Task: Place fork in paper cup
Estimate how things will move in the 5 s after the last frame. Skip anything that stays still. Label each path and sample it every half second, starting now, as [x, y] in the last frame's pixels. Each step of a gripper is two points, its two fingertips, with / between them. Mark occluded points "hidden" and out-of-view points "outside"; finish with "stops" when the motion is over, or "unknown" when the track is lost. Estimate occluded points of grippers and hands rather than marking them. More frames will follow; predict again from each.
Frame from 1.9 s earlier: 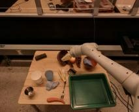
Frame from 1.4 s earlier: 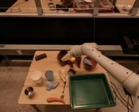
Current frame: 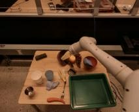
robot's right gripper: [69, 49]/[63, 59] [66, 49]/[62, 56] [67, 49]/[60, 57] [69, 52]/[59, 62] [70, 53]/[59, 63] [69, 61]/[55, 70] [69, 69]/[53, 75] [69, 72]/[53, 77] [68, 80]/[51, 83] [64, 84]/[54, 87] [66, 85]/[56, 88]

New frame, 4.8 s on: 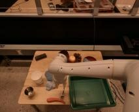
metal fork: [64, 90] [64, 90] [64, 90] [64, 90] [64, 90] [64, 90] [63, 88] [61, 86] [58, 83] [53, 80] [49, 77]
robot's right gripper: [65, 85]/[55, 87] [67, 86]/[58, 88] [67, 86]/[58, 89] [67, 86]/[58, 89] [67, 86]/[59, 89] [67, 86]/[59, 88] [63, 87]/[62, 87] [61, 86]/[60, 86] [59, 79]/[58, 79] [54, 76]/[53, 76] [51, 77]/[50, 77]

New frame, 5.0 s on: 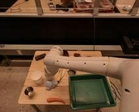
metal fork: [49, 77] [49, 76] [47, 76] [45, 76] [43, 77] [43, 77] [42, 78] [40, 77] [38, 76] [36, 74] [34, 73]
robot's right gripper: [51, 77]/[50, 77] [50, 77]/[49, 77] [49, 75]/[48, 76] [46, 76]/[45, 76] [45, 77]/[44, 77] [44, 77]/[43, 77] [43, 77]/[42, 78] [42, 76]/[41, 77] [40, 74]/[39, 75] [37, 73]/[37, 74] [35, 72]/[34, 72]

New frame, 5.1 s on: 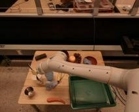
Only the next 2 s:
metal fork: [34, 73] [30, 72] [30, 71] stops
robot's right gripper: [34, 71]/[34, 72] [31, 70]/[30, 71] [29, 69]/[28, 70] stops

